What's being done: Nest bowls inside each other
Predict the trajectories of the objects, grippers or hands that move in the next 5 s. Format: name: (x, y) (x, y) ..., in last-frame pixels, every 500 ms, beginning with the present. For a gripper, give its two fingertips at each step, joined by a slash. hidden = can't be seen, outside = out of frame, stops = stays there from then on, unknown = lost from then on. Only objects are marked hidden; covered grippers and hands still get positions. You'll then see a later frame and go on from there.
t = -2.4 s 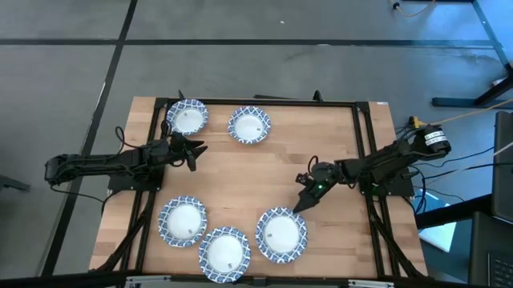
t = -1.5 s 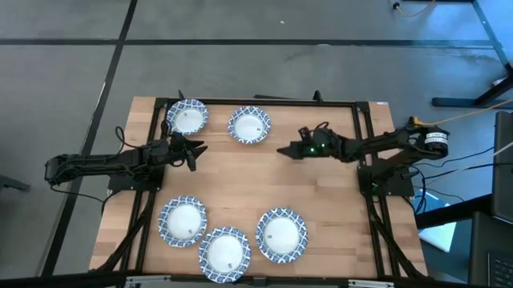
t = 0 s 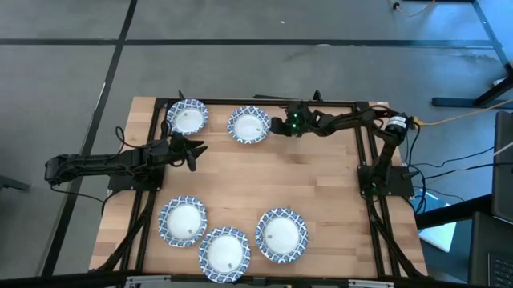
blue patterned paper bowl: (248, 125) (248, 125) (247, 125) (244, 124) (241, 124) (238, 126) (236, 133) (234, 139) (244, 159) (272, 200) (279, 225)
robot's right gripper: (269, 130)/(274, 131) (267, 123)/(272, 124) (269, 124)/(273, 125) (263, 127)/(268, 128) (259, 122)/(263, 123) (253, 129)/(257, 129) (254, 128)/(254, 128) (247, 133)/(248, 133) (264, 143)/(264, 143) (290, 181)/(290, 181) (289, 213)/(289, 213)

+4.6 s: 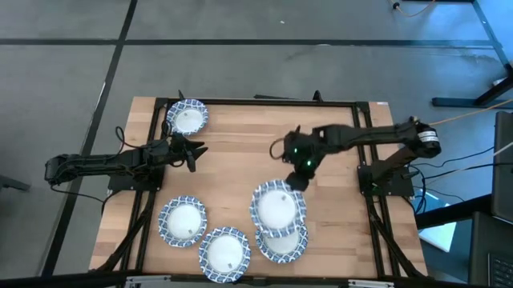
blue patterned paper bowl: (277, 208) (279, 228) stops
robot's left gripper: (205, 143)/(208, 148) (205, 145)/(208, 149) (205, 145)/(208, 149) (205, 145)/(208, 149) (202, 136)/(205, 139) (204, 138)/(207, 142) (198, 130)/(206, 137) (203, 134)/(209, 143) (192, 126)/(202, 131) (185, 124)/(196, 132) (185, 131)/(197, 137)
robot's right gripper: (292, 188)/(292, 188) (291, 215)/(291, 215) (292, 214)/(292, 214) (289, 212)/(293, 207) (281, 166)/(285, 160) (285, 160)/(290, 153) (319, 145)/(325, 138) (331, 149)/(333, 140) (333, 144)/(336, 136) (334, 140)/(338, 132) (335, 137)/(339, 129)

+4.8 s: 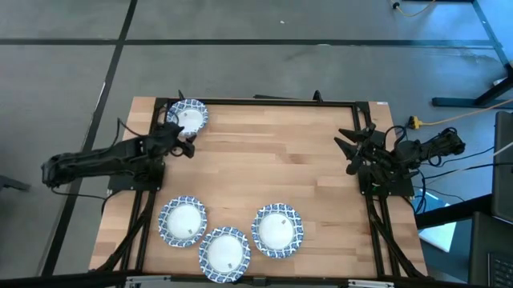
blue patterned paper bowl: (188, 118) (188, 118) (188, 118) (188, 117) (189, 116) (190, 114) (191, 114) (193, 114) (201, 118) (217, 123) (238, 148)
robot's left gripper: (185, 128)/(196, 135) (184, 131)/(196, 133) (172, 138)/(184, 134) (170, 135)/(182, 129) (174, 136)/(186, 130) (176, 133)/(187, 126) (178, 130)/(187, 124) (181, 128)/(187, 124) (184, 128)/(188, 126) (202, 125)/(202, 125) (227, 147)/(227, 147)

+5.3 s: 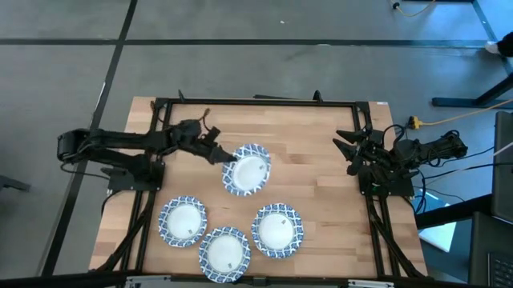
blue patterned paper bowl: (277, 230) (277, 230) (278, 231) (277, 229) (274, 224) (272, 218) stops
blue patterned paper bowl: (277, 231) (277, 231) (278, 231) (277, 229) (274, 224) (272, 218) stops
blue patterned paper bowl: (246, 170) (262, 200) (275, 223) (277, 228) (274, 224) (272, 218) stops
robot's left gripper: (237, 160)/(237, 160) (252, 180)/(252, 180) (269, 211)/(269, 211) (269, 209)/(270, 210) (270, 201)/(273, 206) (270, 194)/(273, 199) (270, 191)/(274, 197) (263, 174)/(267, 183) (212, 181)/(215, 191) (208, 192)/(211, 202) (198, 193)/(197, 204)
robot's right gripper: (334, 140)/(337, 132) (334, 140)/(337, 132) (333, 140)/(336, 133) (331, 148)/(332, 140) (329, 151)/(331, 143) stops

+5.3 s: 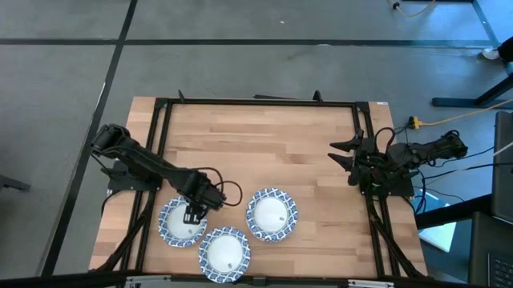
blue patterned paper bowl: (183, 221) (183, 220) (183, 220) (200, 207) (224, 200) (252, 205) (270, 209) (271, 211) stops
robot's left gripper: (199, 198)/(198, 208) (195, 197)/(193, 207) (194, 203)/(194, 205) (197, 192)/(197, 192) (216, 167)/(216, 167) (246, 178)/(246, 178) (262, 194)/(262, 194) (264, 196)/(265, 197) (263, 190)/(267, 195) (247, 182)/(249, 189) (233, 204)/(235, 212)

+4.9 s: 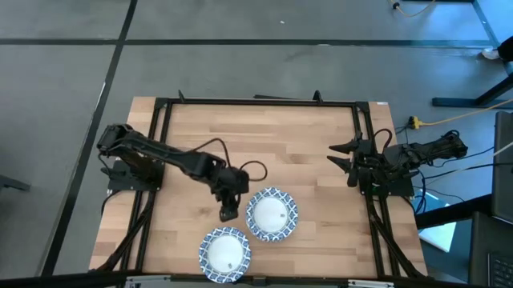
blue patterned paper bowl: (224, 254) (224, 254) (224, 254) (224, 254) (224, 254) (224, 254) (224, 254) (226, 255) (230, 252) (235, 248) (238, 246)
robot's left gripper: (236, 204)/(237, 211) (225, 212)/(227, 219) (223, 200)/(226, 205) (225, 207)/(227, 212) (213, 217)/(216, 222) (212, 225)/(215, 230) (215, 231)/(218, 236) (220, 230)/(223, 235) (217, 229)/(219, 233) (217, 233)/(218, 233) (227, 225)/(227, 225)

